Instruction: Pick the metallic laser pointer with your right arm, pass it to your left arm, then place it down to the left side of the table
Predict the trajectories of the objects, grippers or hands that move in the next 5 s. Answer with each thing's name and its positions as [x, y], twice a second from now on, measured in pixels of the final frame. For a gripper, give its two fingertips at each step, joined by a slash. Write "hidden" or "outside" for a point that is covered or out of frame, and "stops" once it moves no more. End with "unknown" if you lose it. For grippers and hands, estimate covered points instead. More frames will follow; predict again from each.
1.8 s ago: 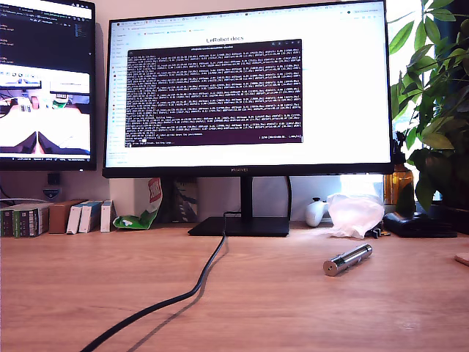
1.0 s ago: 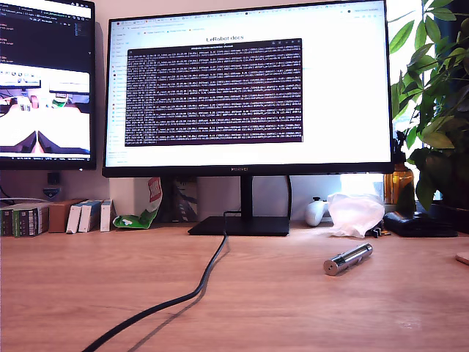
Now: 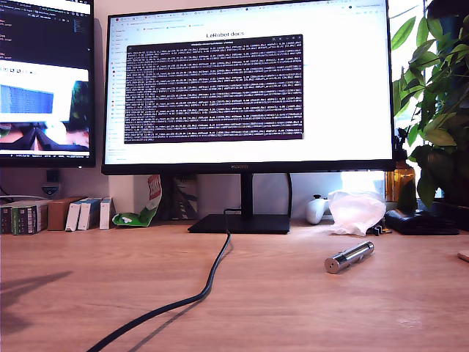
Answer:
metallic laser pointer: [349, 258] [349, 258] [349, 258] [349, 258] [349, 258] [349, 258] [339, 245] [281, 183] [192, 105] [133, 64] [73, 23]
left gripper: outside outside outside outside outside outside outside outside [31, 34]/[34, 44] [56, 26]/[52, 36] [82, 19]/[70, 28]
right gripper: outside [350, 122]/[353, 125] [346, 167]/[357, 175] [342, 211]/[361, 225] [337, 241]/[359, 258] [331, 251]/[348, 265] [314, 241]/[326, 251] [250, 168]/[256, 172] [183, 92]/[189, 97] outside outside

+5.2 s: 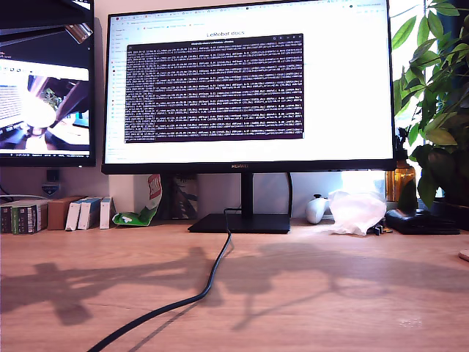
metallic laser pointer: [62, 15] [62, 13] [57, 19] [33, 23] [22, 29] [19, 35] [17, 41] [10, 85] [16, 119] [22, 166] [22, 215]
left gripper: [87, 18]/[73, 26] [87, 15]/[75, 24] [81, 22]/[76, 29] [63, 36]/[58, 40] [55, 49]/[51, 51] [54, 60]/[50, 62] [54, 71]/[49, 73] [42, 119]/[34, 120] [35, 155]/[21, 152] [27, 199]/[10, 193] [19, 243]/[3, 236]

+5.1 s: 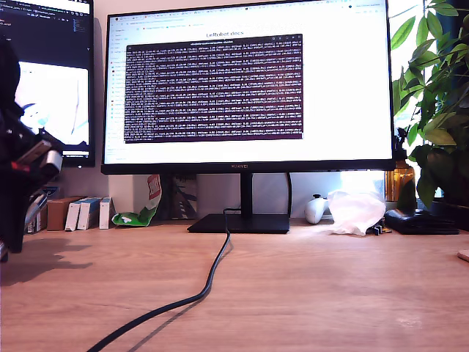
metallic laser pointer: [21, 224] [8, 222] [9, 229] [10, 235] [16, 257] [11, 257] stops
left gripper: [18, 252]/[2, 244] [0, 247]/[0, 241] [0, 250]/[0, 242] [0, 252]/[0, 243] [0, 253]/[0, 242] [0, 219]/[0, 211] [7, 134]/[6, 132] [30, 39]/[26, 38] [16, 16]/[12, 16] outside outside

